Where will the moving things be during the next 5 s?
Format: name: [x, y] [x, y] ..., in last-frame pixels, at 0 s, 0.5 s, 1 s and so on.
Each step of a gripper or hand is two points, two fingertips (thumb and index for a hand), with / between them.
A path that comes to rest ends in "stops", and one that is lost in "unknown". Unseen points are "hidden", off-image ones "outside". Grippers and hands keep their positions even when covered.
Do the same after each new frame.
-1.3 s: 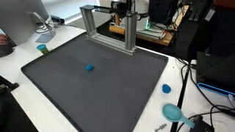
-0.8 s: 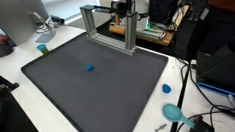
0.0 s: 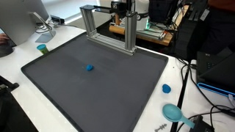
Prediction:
gripper: outside [108, 1]/[119, 3] [109, 1]/[120, 4] [111, 2]/[123, 5] [110, 2]/[122, 4] [111, 3]/[122, 5] [111, 3]/[123, 5] [111, 4]/[122, 6] [112, 6]/[120, 8] stops

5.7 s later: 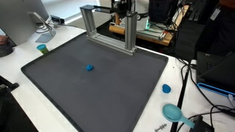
wooden roller with black grip block: [118, 18] [117, 18] [117, 18] [118, 18] [118, 18] [117, 19] [113, 21] [103, 29] [100, 31] [86, 33] [81, 47]
gripper: [113, 6]/[120, 8] [113, 6]/[120, 7] [113, 6]/[120, 7] [111, 4]/[122, 6] [114, 5]/[120, 6] [114, 5]/[120, 6] [112, 5]/[118, 6] [98, 12]/[105, 15] [97, 15]/[103, 18] [82, 16]/[86, 19] [75, 32]/[79, 37]

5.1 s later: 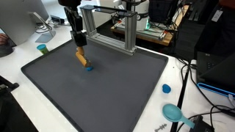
wooden roller with black grip block: [81, 49] [83, 53] [84, 57] [85, 58] [87, 58] stops
human hand: [5, 43]/[8, 39] [5, 43]/[8, 39] [2, 44]/[4, 42] stops
gripper: [76, 34]/[79, 38] [78, 37]/[81, 42] [80, 43]/[83, 48] [81, 44]/[85, 48] [82, 44]/[86, 48] [82, 45]/[86, 50] [82, 46]/[87, 50] [81, 46]/[86, 49] stops

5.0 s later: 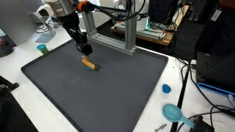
wooden roller with black grip block: [87, 57] [88, 57] [90, 55] [94, 53] [91, 54] [90, 53] [89, 51] [87, 57] [85, 63] [86, 61] [87, 60]
blue play dough lump: [90, 67] [91, 66] [93, 64] [97, 58] [93, 62] [92, 63] [92, 63] [91, 67] [90, 71] [89, 69] [88, 66]
gripper: [80, 45]/[85, 48] [81, 45]/[86, 48] [83, 44]/[88, 47] [87, 44]/[92, 47] [82, 43]/[87, 46] [84, 42]/[89, 46] [82, 36]/[86, 40] [79, 45]/[83, 49] [75, 51]/[79, 55] [74, 49]/[77, 53] [75, 46]/[78, 51]

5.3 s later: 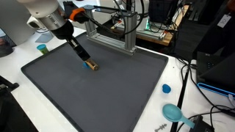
wooden roller with black grip block: [88, 59] [88, 60] [77, 52] [70, 48] [78, 40] [79, 37] [77, 41] [78, 44] [79, 47] [79, 52] [79, 55]
human hand: [1, 44]/[4, 42] outside [5, 55]/[8, 51] [5, 55]/[9, 52] [7, 54]/[11, 51] stops
gripper: [78, 49]/[82, 54] [78, 49]/[83, 54] [68, 34]/[73, 39] [57, 36]/[64, 39] [72, 26]/[80, 27] [69, 27]/[78, 27] [67, 32]/[76, 30] [68, 34]/[76, 31] [69, 39]/[77, 36] [70, 45]/[78, 42] [71, 49]/[79, 46]

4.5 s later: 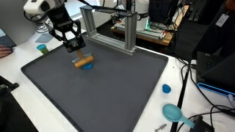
wooden roller with black grip block: [79, 53] [79, 55] [79, 56] [80, 55] [80, 52] [80, 45] [82, 48] [81, 50] [82, 51] [84, 52] [84, 53]
gripper: [70, 45]/[78, 42] [71, 49]/[79, 46] [71, 49]/[78, 46] [72, 48]/[80, 46] [73, 45]/[80, 43] [73, 37]/[80, 35] [74, 40]/[81, 38] [74, 42]/[81, 40] [75, 43]/[83, 41] [76, 45]/[84, 42] [76, 45]/[84, 43]

